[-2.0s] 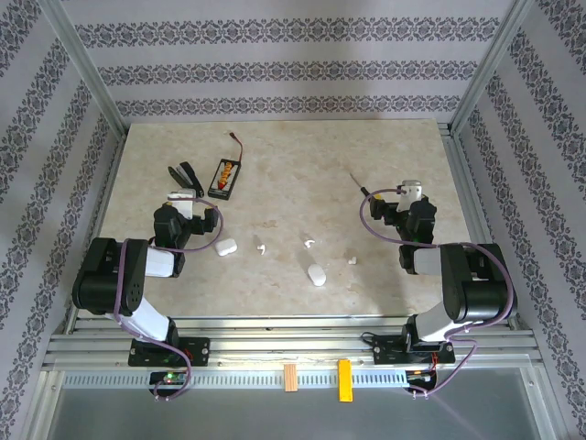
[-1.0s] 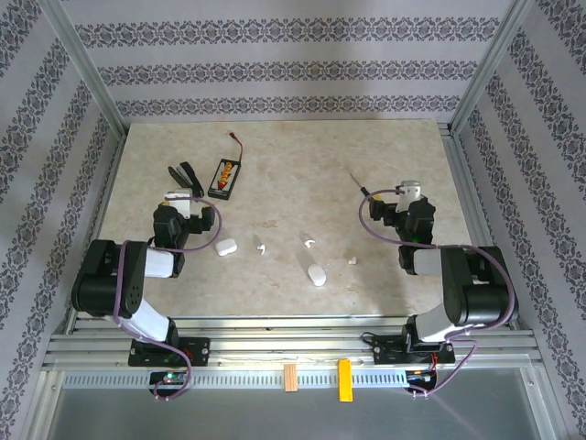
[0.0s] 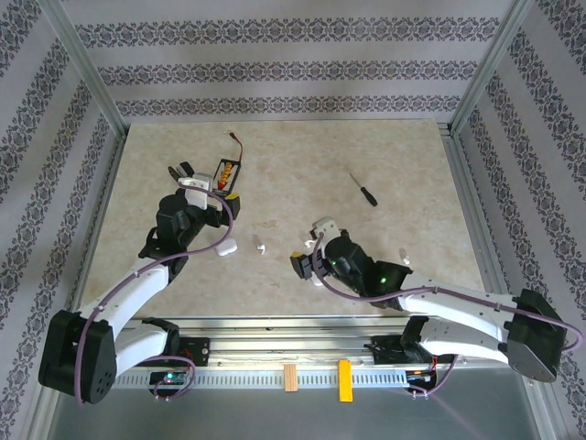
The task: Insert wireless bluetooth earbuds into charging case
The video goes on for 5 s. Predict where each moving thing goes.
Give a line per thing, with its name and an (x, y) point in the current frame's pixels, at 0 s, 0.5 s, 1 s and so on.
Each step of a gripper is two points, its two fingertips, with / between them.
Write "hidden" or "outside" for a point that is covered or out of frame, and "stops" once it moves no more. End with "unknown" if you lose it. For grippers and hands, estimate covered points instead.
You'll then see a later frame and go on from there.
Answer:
white oval charging case: (317, 275) hidden hidden hidden hidden (285, 220) (269, 223) (265, 228) stops
left gripper: (190, 186)/(235, 195) (195, 191)/(239, 200) (197, 191)/(240, 200) (201, 189)/(243, 200) (217, 186)/(250, 202) (243, 201)/(260, 231) (260, 219)/(269, 244) (261, 222)/(268, 242) stops
right gripper: (295, 254)/(334, 236) (305, 280)/(335, 263) (310, 280)/(325, 270) (311, 273)/(323, 264) (307, 244)/(314, 234) (287, 228)/(292, 217) (274, 229)/(277, 218) (270, 235)/(273, 223) (268, 238)/(271, 224) (270, 236)/(273, 218) (272, 228)/(276, 209)

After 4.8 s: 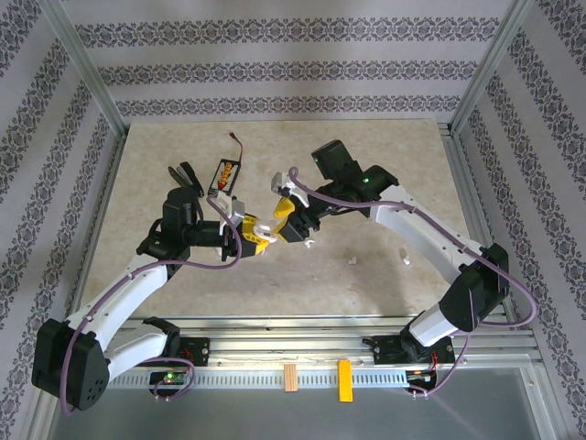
white oval charging case: (266, 231) (266, 229) (266, 228) (269, 228) (281, 232) (282, 231) (282, 229) (282, 227) stops
left gripper: (262, 224)/(268, 241) (262, 225)/(268, 242) (261, 224)/(268, 241) (265, 224)/(272, 242) (277, 227)/(284, 245) (277, 226)/(285, 245) (278, 224)/(285, 244) (278, 222)/(286, 242) stops
right gripper: (272, 233)/(274, 214) (273, 220)/(278, 201) (289, 230)/(298, 203) (297, 234)/(307, 207) (287, 227)/(291, 214) (285, 222)/(288, 218) (285, 220)/(287, 216) (285, 218)/(287, 216) (286, 217)/(287, 214) (286, 216)/(287, 214) (286, 220)/(291, 209)

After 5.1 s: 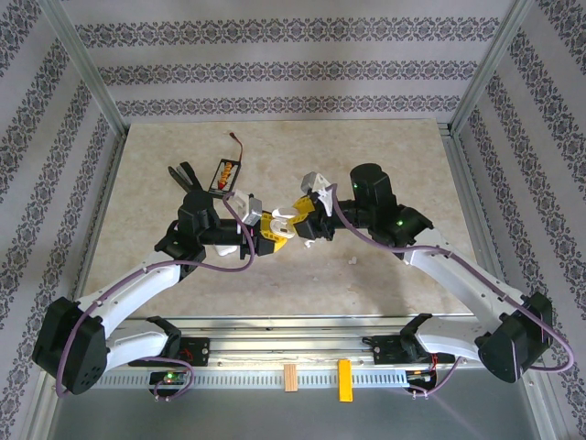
white earbud: (353, 261) (353, 261) (353, 261) (353, 261) (353, 261) (352, 261) (350, 260) (352, 257) (354, 253) hidden (345, 232)
right gripper: (287, 222)/(292, 207) (313, 212)/(324, 193) (343, 218)/(355, 200) (361, 245)/(365, 233) (355, 259)/(356, 249) (353, 262)/(353, 254) (350, 262)/(350, 256) (351, 259)/(351, 254) (353, 255)/(354, 250) (355, 248)/(355, 243) (348, 238)/(348, 233)

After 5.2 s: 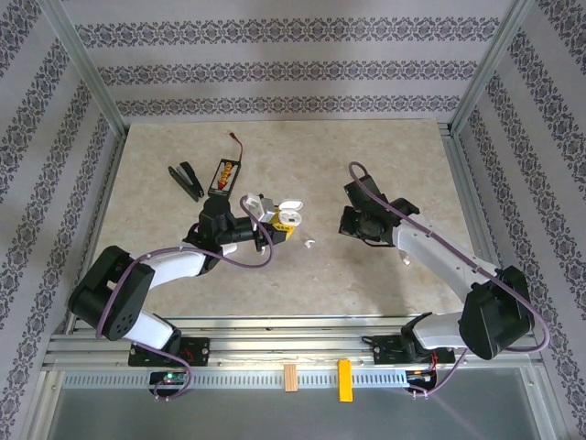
white oval charging case: (290, 214) (288, 210) (287, 210) (287, 210) (287, 209) hidden (286, 203) (284, 202) stops
white earbud: (345, 232) hidden hidden hidden hidden hidden (290, 208) (289, 206) stops
left gripper: (286, 214)/(294, 227) (284, 210)/(293, 223) (284, 210)/(292, 222) (284, 210)/(292, 222) (283, 209)/(291, 221) (282, 207)/(291, 219) (281, 204)/(291, 216) (280, 203)/(290, 215) stops
right gripper: (342, 233)/(343, 228) (310, 217)/(311, 212) (290, 214)/(291, 209) (286, 215)/(287, 211) (286, 215)/(287, 211) (283, 215)/(284, 209) (311, 215)/(312, 206) (374, 238)/(378, 228) (391, 252)/(396, 244) (401, 262)/(405, 257) (391, 257)/(394, 253)

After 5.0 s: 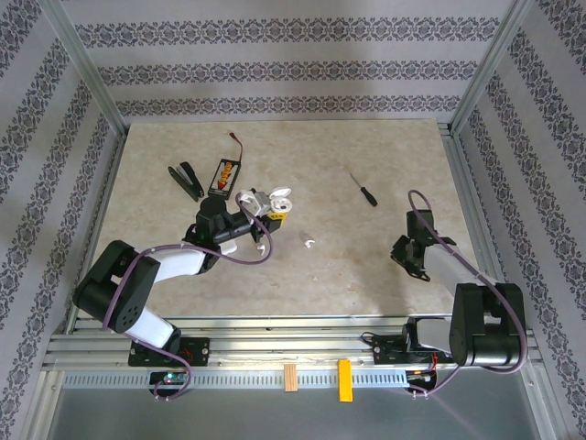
white earbud: hidden (353, 254) (342, 261) (337, 264) (337, 264) (336, 263) (335, 262) hidden hidden hidden (269, 207)
right gripper: (395, 258)/(397, 253) (347, 253)/(348, 249) (333, 252)/(334, 247) (331, 255)/(332, 248) (334, 262)/(335, 254) (335, 264)/(335, 258) (335, 263)/(335, 258) (317, 224)/(317, 219) (289, 206)/(288, 201) (281, 206)/(280, 201) (275, 207)/(274, 203)

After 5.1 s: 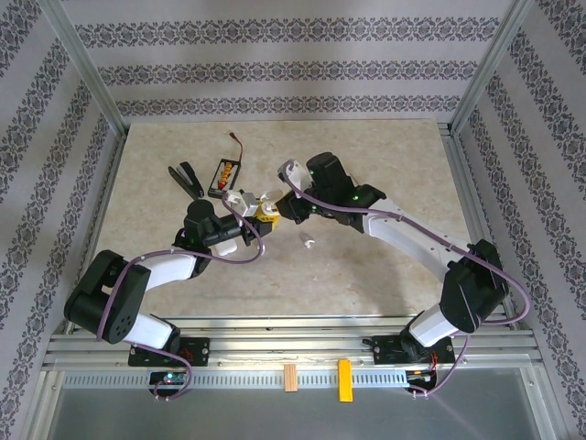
white oval charging case: (272, 203) (272, 203) (273, 206) (273, 207) (273, 205) (273, 202) (272, 199) (278, 198) (283, 194) (288, 188) (291, 185)
left gripper: (266, 205)/(278, 216) (266, 205)/(278, 217) (267, 206)/(279, 219) (267, 205)/(279, 219) (267, 200)/(279, 216) (266, 196)/(278, 213) (266, 194)/(278, 210) (266, 192)/(280, 217) (251, 198)/(272, 221) (231, 207)/(261, 223) (220, 212)/(255, 224)
right gripper: (274, 207)/(273, 203) (273, 211)/(273, 203) (276, 195)/(275, 189) (279, 199)/(278, 193) (292, 204)/(286, 195) (292, 207)/(284, 194) (280, 209)/(275, 194) (283, 207)/(278, 194) (289, 201)/(283, 189) (294, 195)/(288, 184) (297, 191)/(291, 181)

